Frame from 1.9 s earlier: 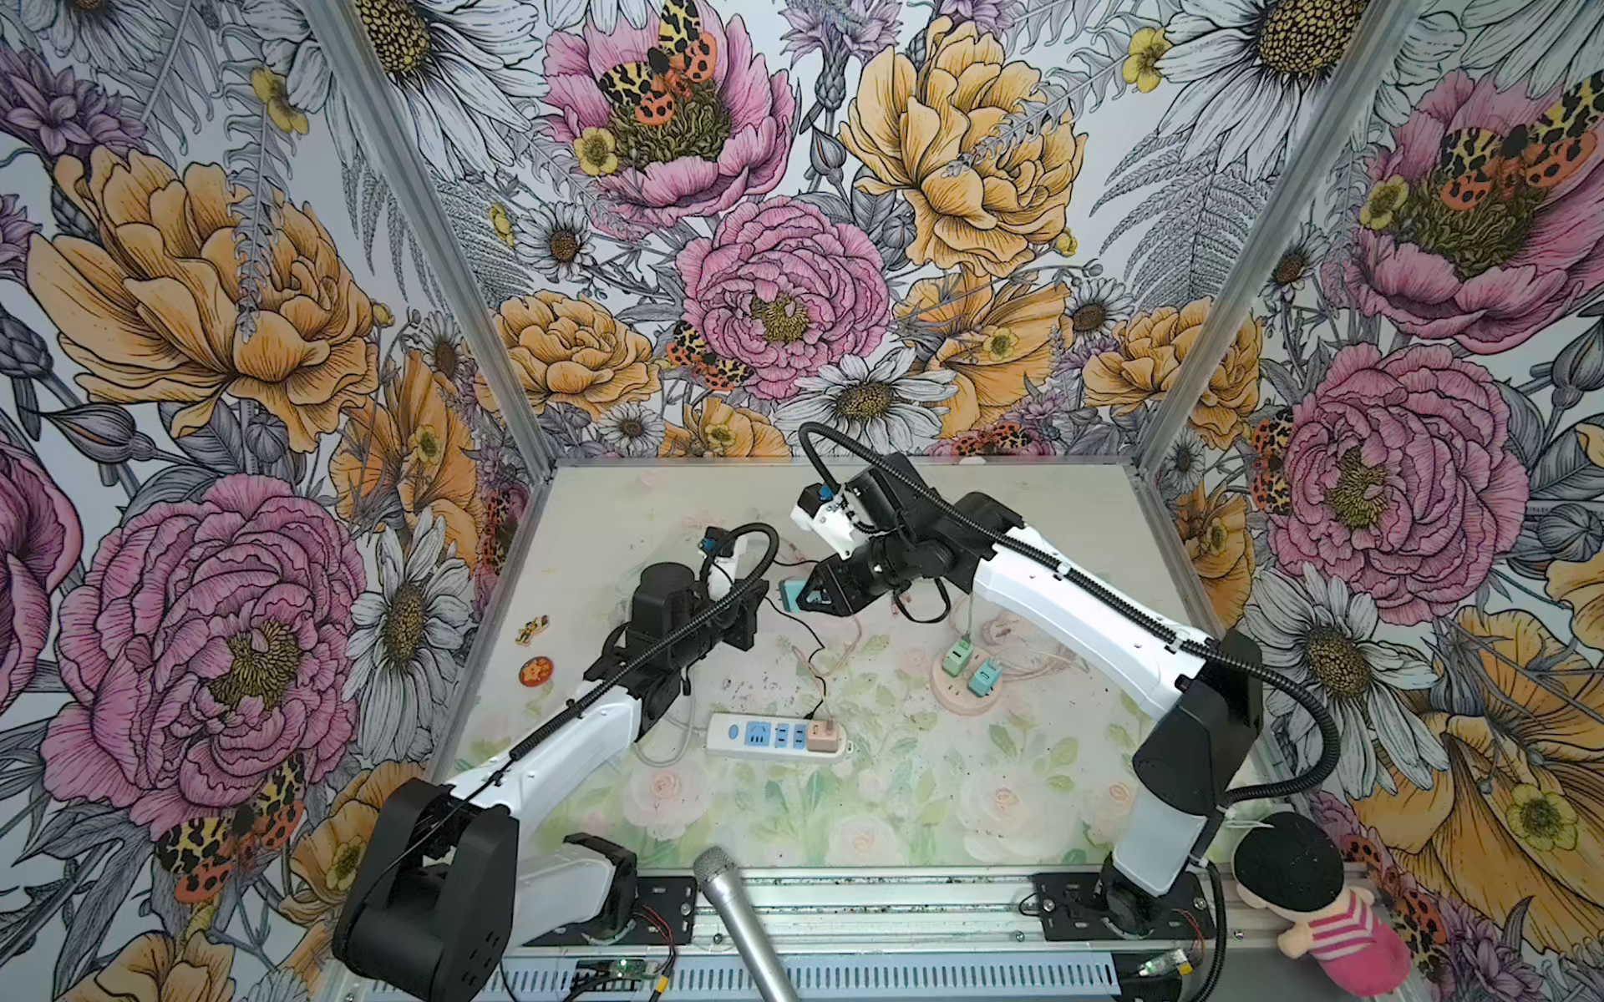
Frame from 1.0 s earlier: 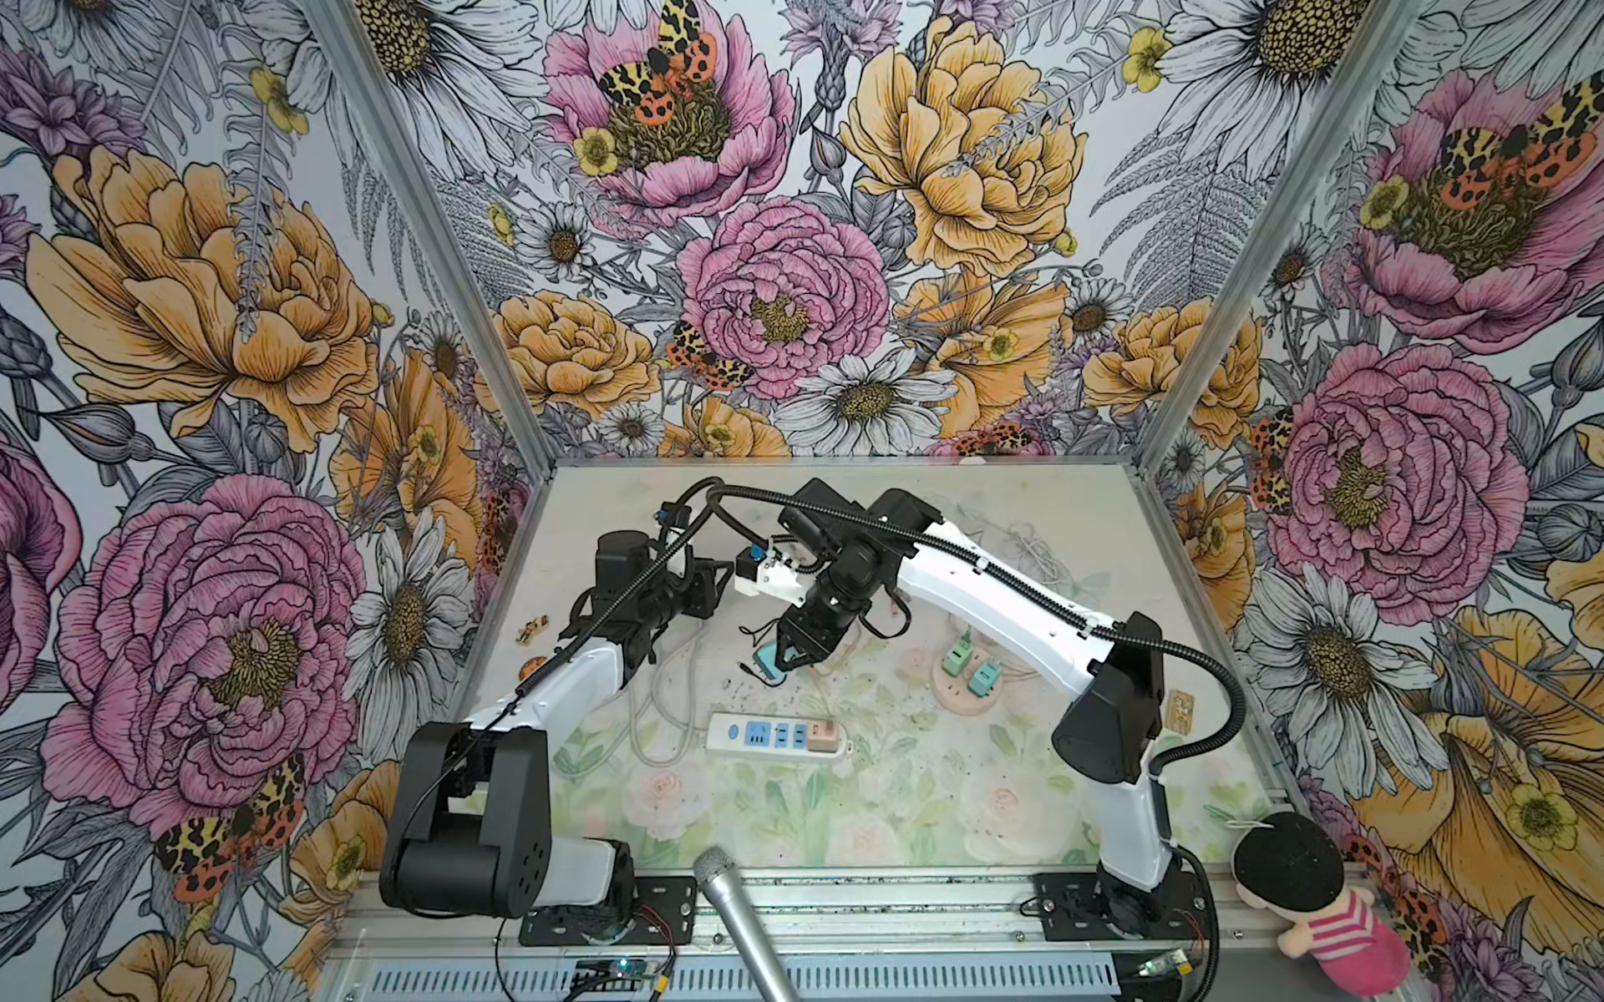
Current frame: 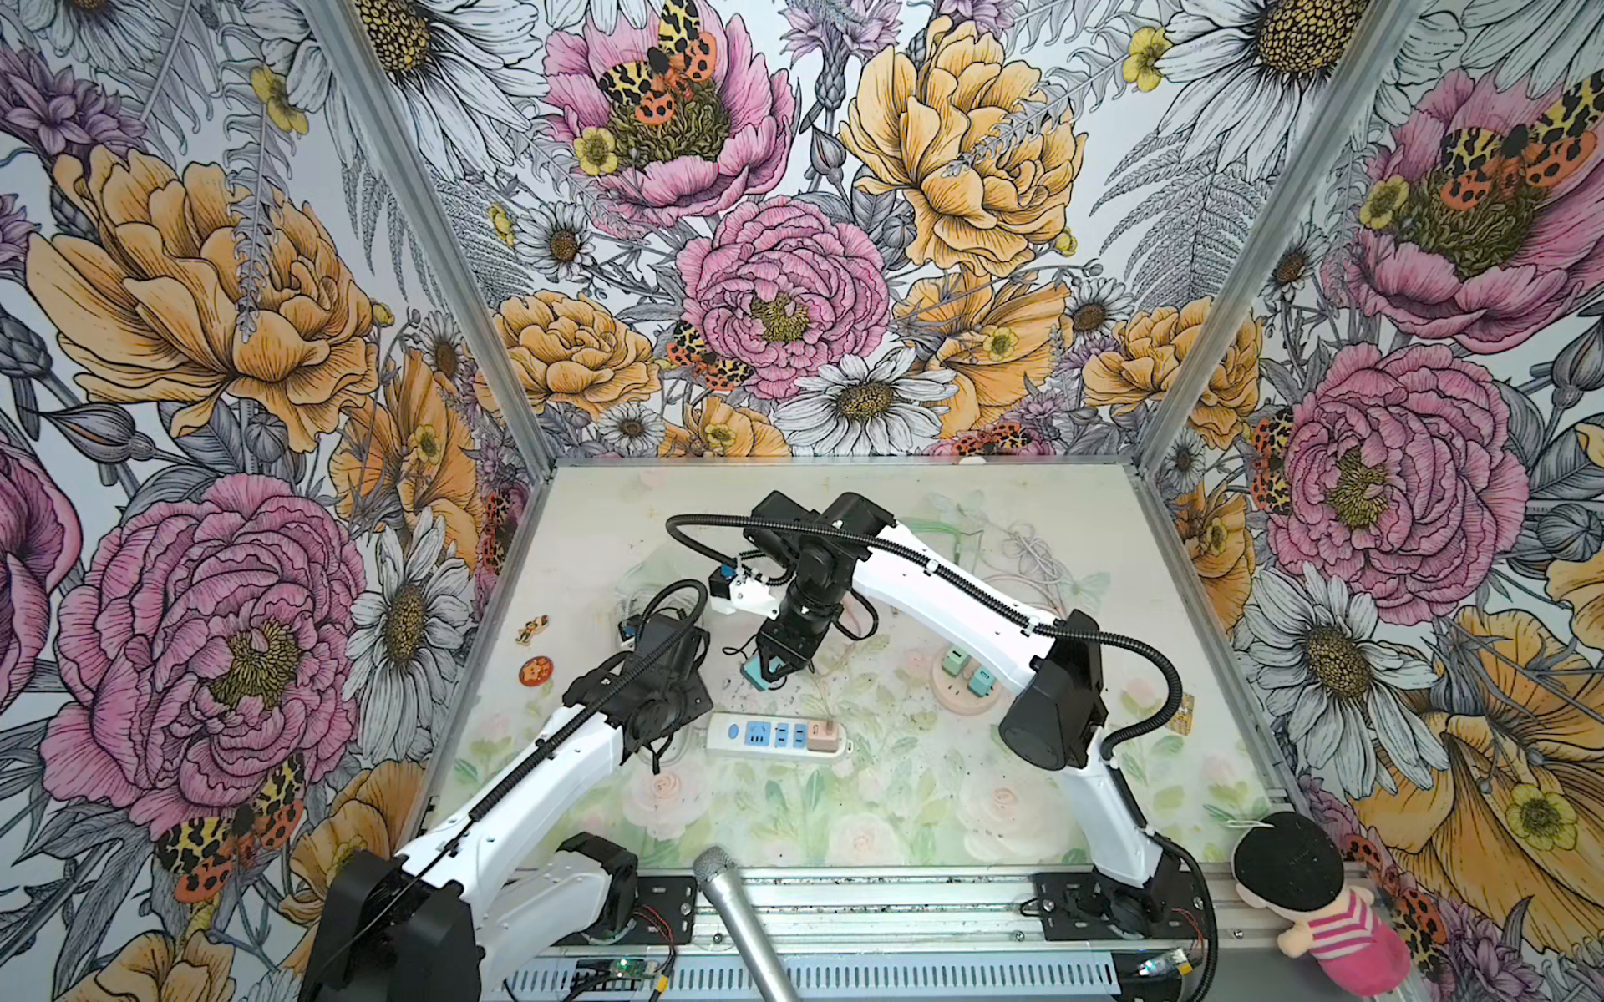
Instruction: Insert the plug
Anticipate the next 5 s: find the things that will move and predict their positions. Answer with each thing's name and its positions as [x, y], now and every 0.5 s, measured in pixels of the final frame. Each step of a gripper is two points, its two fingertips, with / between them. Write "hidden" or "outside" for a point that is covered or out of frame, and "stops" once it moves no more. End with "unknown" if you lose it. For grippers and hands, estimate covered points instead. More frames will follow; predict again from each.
teal plug with black cable: [757, 671] [781, 673] [797, 666] [822, 629] [827, 606] [836, 585] [836, 586] [818, 608] [813, 627] stops
white power strip: [774, 736] [780, 742] [805, 752] [819, 757] [819, 757] hidden [825, 719] stops
robot's left gripper: [678, 702]/[684, 699] [683, 743]/[686, 741] [729, 737]/[731, 736] [755, 755]/[759, 753] [818, 799]/[818, 799] [884, 781]/[885, 781] [871, 723]/[879, 722] [746, 676]/[778, 666] [770, 645]/[799, 640] [780, 624]/[798, 622] [740, 581]/[767, 576]
robot's right gripper: [770, 676]/[778, 663] [798, 681]/[806, 668] [807, 676]/[814, 663] [832, 636]/[841, 625] [837, 606]/[847, 596] [845, 591]/[855, 582] [847, 590]/[857, 580] [829, 620]/[837, 607] [822, 633]/[830, 621] [818, 644]/[827, 632] [820, 677]/[828, 664]

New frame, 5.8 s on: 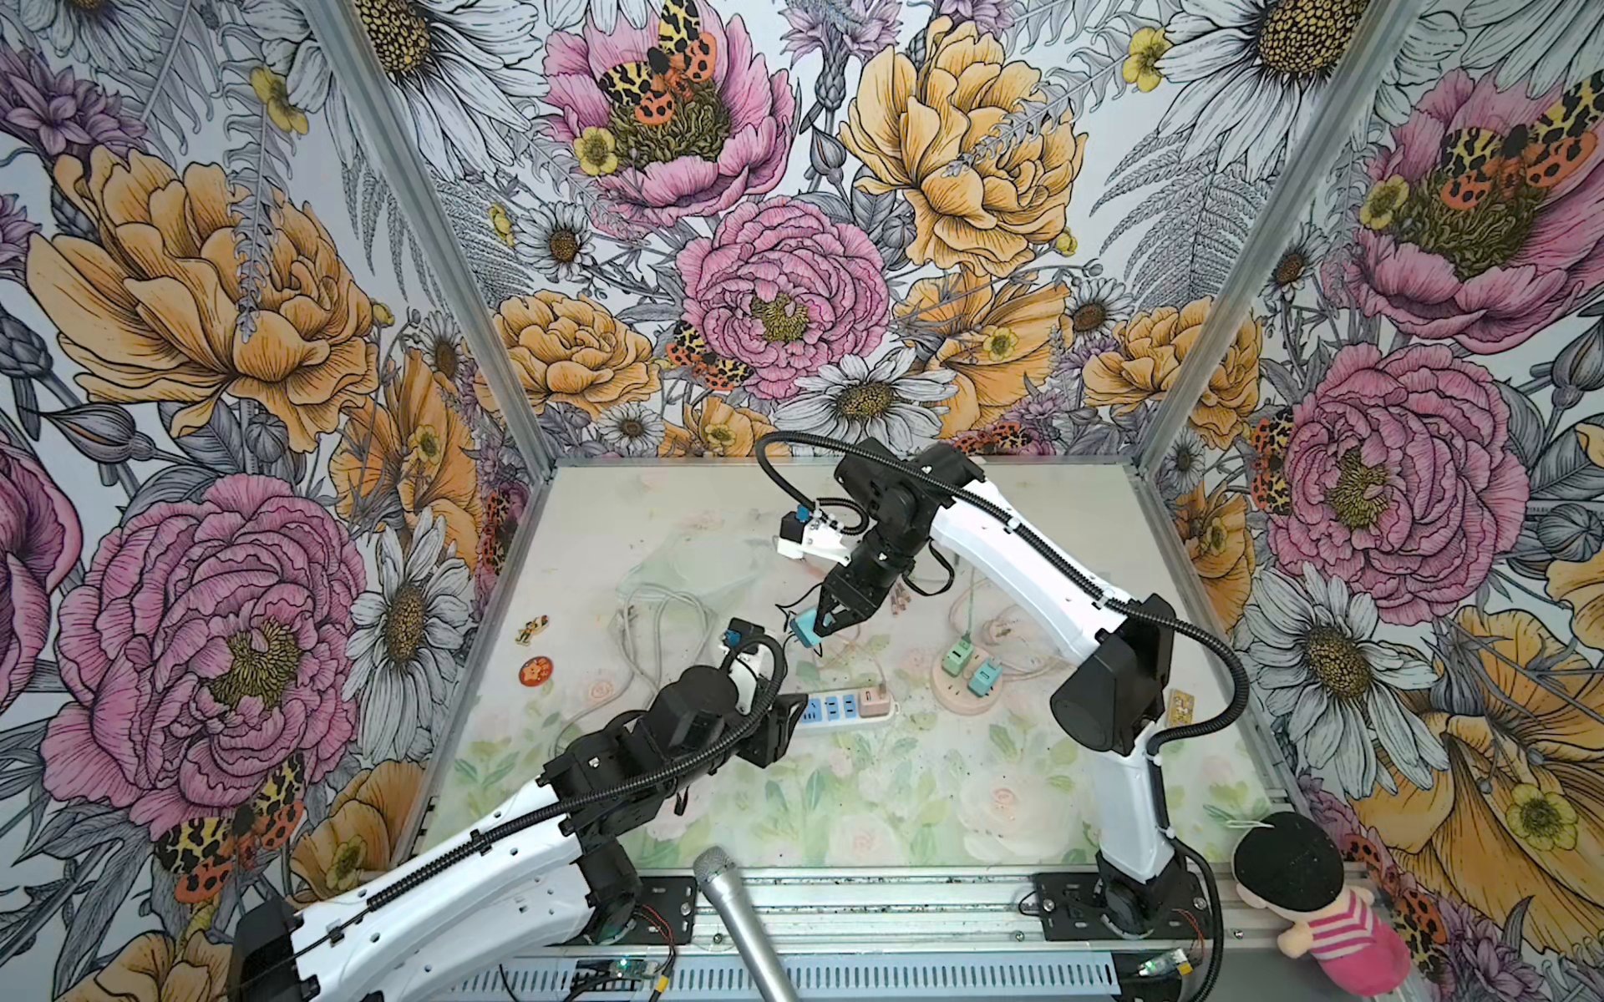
teal plug with black cable: [810, 629] [813, 631] [817, 632] [818, 637] [812, 651] [806, 665] [809, 679] [827, 691] [838, 701] stops
robot's left gripper: [766, 683]/[803, 698] [794, 671]/[827, 703] [801, 644]/[832, 675] [804, 645]/[826, 668] [799, 643]/[826, 665] [720, 626]/[761, 634] [685, 660]/[722, 653] stops
robot's right gripper: [821, 631]/[827, 621] [826, 653]/[832, 645] [828, 662]/[833, 654] [822, 660]/[827, 653] [817, 657]/[822, 649] [825, 648]/[834, 638] [826, 696]/[839, 687] [839, 691]/[854, 684] [837, 695]/[852, 689] stops

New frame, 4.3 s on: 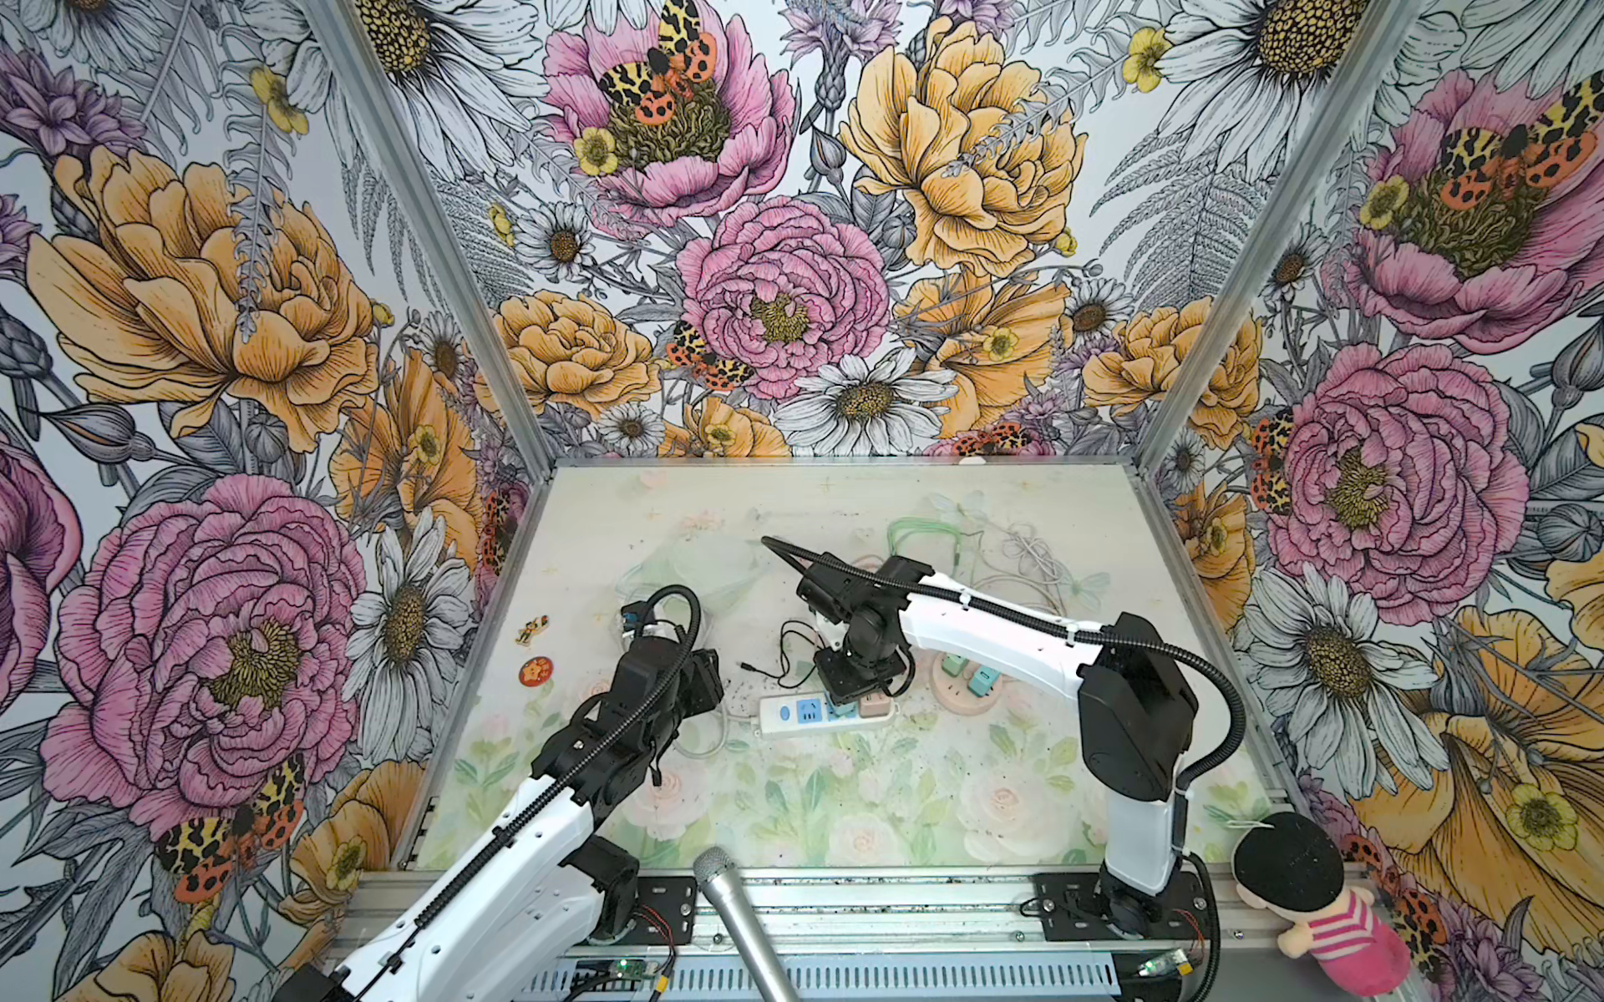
robot's right gripper: [836, 699]/[851, 693] [832, 702]/[848, 695] [833, 701]/[849, 695] [831, 702]/[847, 696] [829, 703]/[845, 697] [831, 709]/[847, 705] [816, 702]/[832, 698] [817, 699]/[833, 695] [815, 699]/[833, 693] [802, 698]/[829, 689] [820, 739]/[850, 727]

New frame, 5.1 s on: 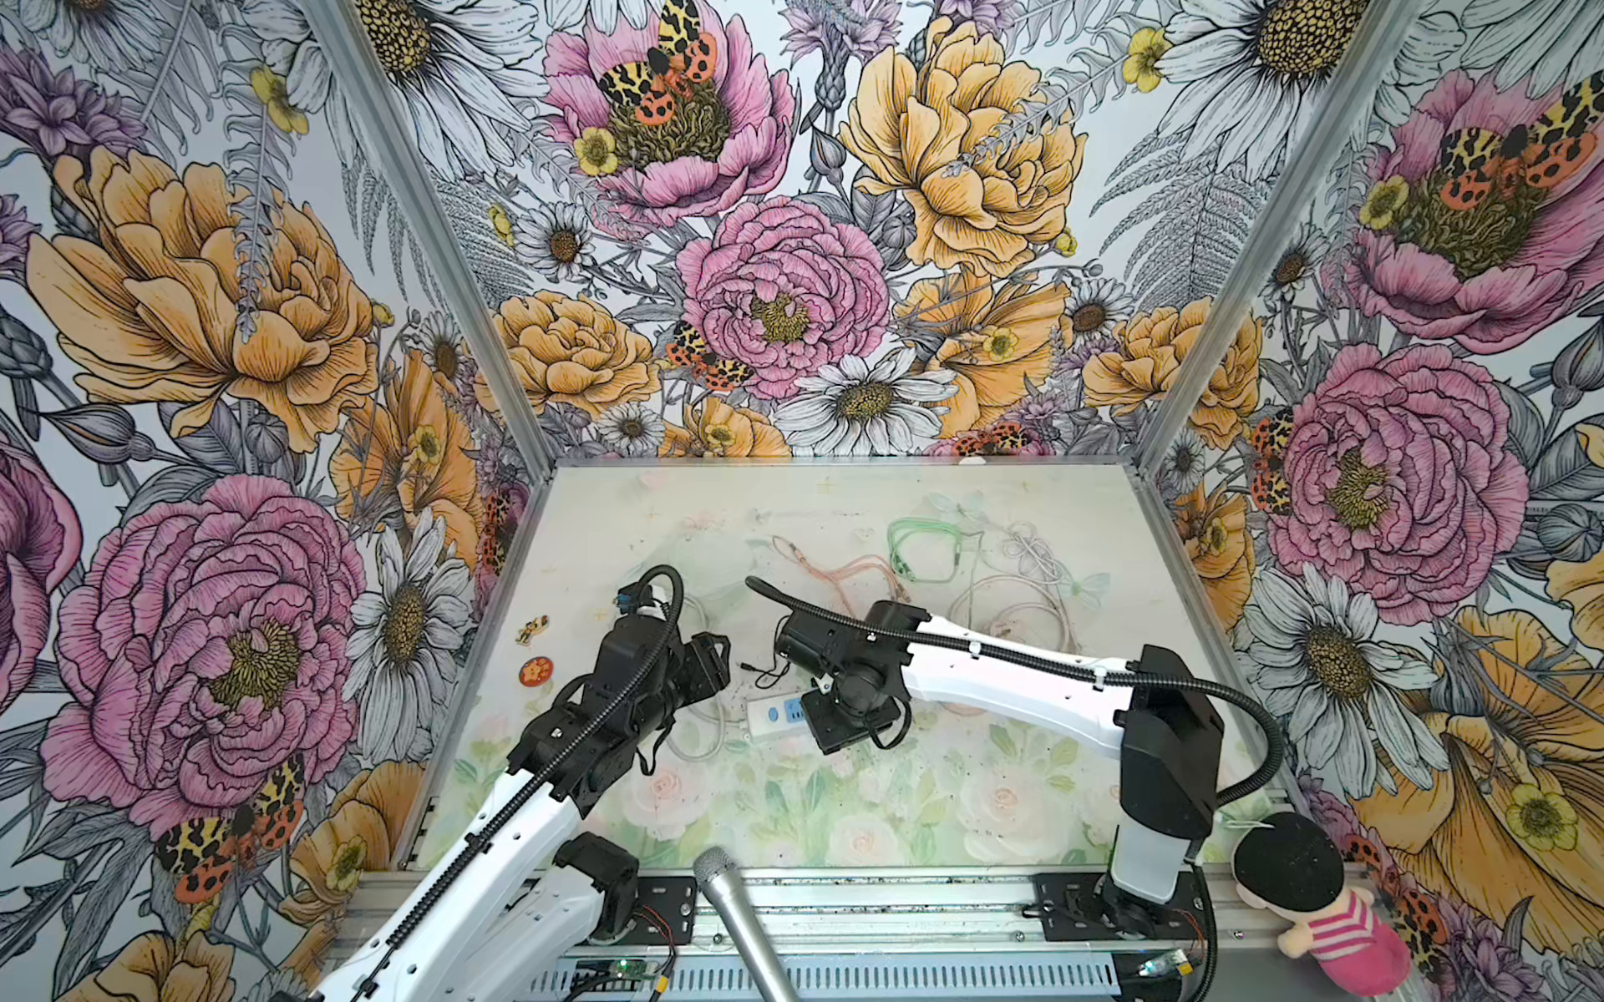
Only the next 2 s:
robot's left gripper: [689, 658]/[727, 643] [655, 597]/[701, 590] [601, 604]/[664, 593] [614, 586]/[674, 581] [616, 589]/[676, 587]
robot's right gripper: [820, 742]/[849, 730] [966, 588]/[1000, 584] [1059, 583]/[1094, 589] [1058, 587]/[1091, 590] [1039, 588]/[1094, 589]

